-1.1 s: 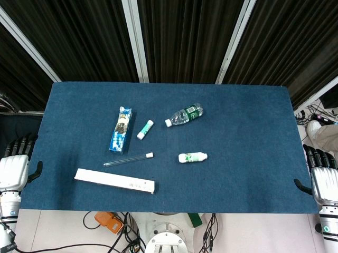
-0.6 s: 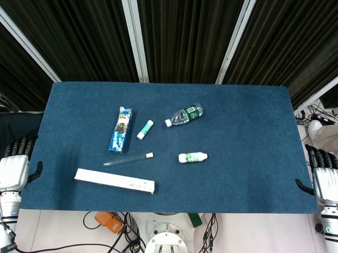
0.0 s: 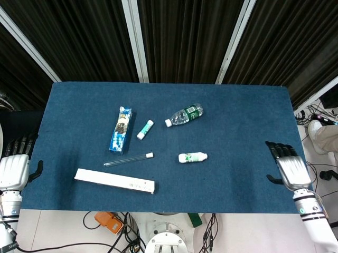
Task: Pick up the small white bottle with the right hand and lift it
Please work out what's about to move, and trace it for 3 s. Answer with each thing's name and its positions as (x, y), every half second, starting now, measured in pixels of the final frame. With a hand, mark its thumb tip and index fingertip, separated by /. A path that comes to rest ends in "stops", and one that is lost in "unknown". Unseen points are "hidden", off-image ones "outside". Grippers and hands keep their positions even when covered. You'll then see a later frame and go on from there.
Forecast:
small white bottle with green label: (193, 157) (193, 157) (193, 157) (193, 157) (191, 156) (190, 144) (194, 122)
left robot hand: (41, 161)/(37, 135) (40, 161)/(33, 135) (40, 161)/(33, 134) (40, 161)/(32, 135) (39, 161)/(30, 136) stops
right robot hand: (268, 176)/(267, 142) (218, 164)/(206, 139) (195, 165)/(185, 145) (192, 166)/(185, 151) (188, 163)/(184, 150) (186, 149)/(184, 137) (191, 128)/(191, 114)

